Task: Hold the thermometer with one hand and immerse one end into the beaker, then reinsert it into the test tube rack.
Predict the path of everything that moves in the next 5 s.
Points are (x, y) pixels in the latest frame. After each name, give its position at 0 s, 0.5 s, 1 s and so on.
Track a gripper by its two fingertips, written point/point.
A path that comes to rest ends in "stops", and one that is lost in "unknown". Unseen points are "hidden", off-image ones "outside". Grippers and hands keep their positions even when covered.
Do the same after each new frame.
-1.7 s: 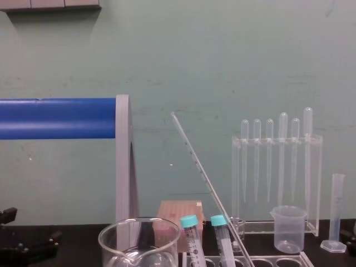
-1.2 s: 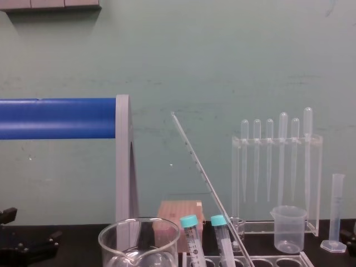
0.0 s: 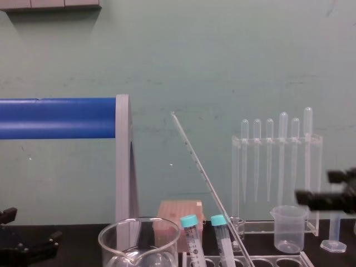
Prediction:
glass thermometer: (228, 217) (228, 217) (228, 217) (228, 217) (228, 217) (228, 217) (227, 190) (227, 139) (204, 104) (163, 126) (123, 148)
right gripper: (299, 197)/(330, 177) (208, 158)/(234, 142) (192, 165)/(219, 150) (176, 172)/(204, 159) (179, 171)/(197, 163) (186, 169)/(192, 166) (193, 137)/(198, 136) (202, 81)/(207, 81) (184, 46)/(189, 47) (142, 74)/(148, 74) (100, 101)/(106, 100)

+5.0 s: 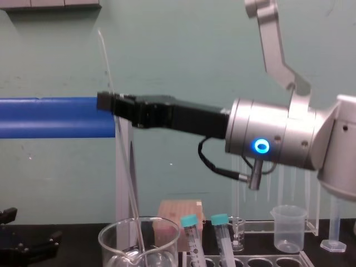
glass thermometer: (123, 148) (128, 174) (129, 182) (131, 183) (132, 185) (133, 187) (133, 187) (132, 188) stops
right gripper: (100, 101)/(106, 100) (105, 125)/(111, 123) (106, 131)/(112, 129) (109, 131)/(115, 129) (110, 133)/(115, 131) (110, 135)/(116, 133) (111, 136)/(116, 134) (109, 136)/(115, 135) (108, 137)/(113, 135) stops

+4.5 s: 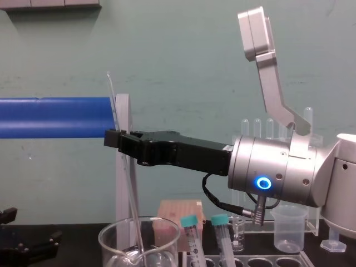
glass thermometer: (131, 190) (131, 190) (130, 190) (130, 190) (136, 171) (149, 121) (162, 72) (180, 61) (204, 107) (227, 154) (236, 193)
right gripper: (107, 139)/(113, 137) (107, 139)/(113, 137) (106, 139)/(112, 137) (107, 139)/(112, 138) (107, 140)/(113, 138) outside outside outside outside (212, 122)/(218, 120) (206, 142)/(211, 140)

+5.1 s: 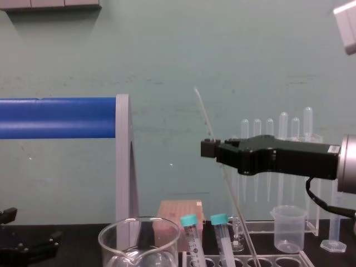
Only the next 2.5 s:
glass thermometer: (236, 200) (235, 207) (228, 217) stops
right gripper: (204, 149)/(209, 147) (200, 157)/(205, 154) (197, 159)/(204, 154) (189, 162)/(207, 150) (280, 141)/(312, 133) (319, 230)/(353, 215)

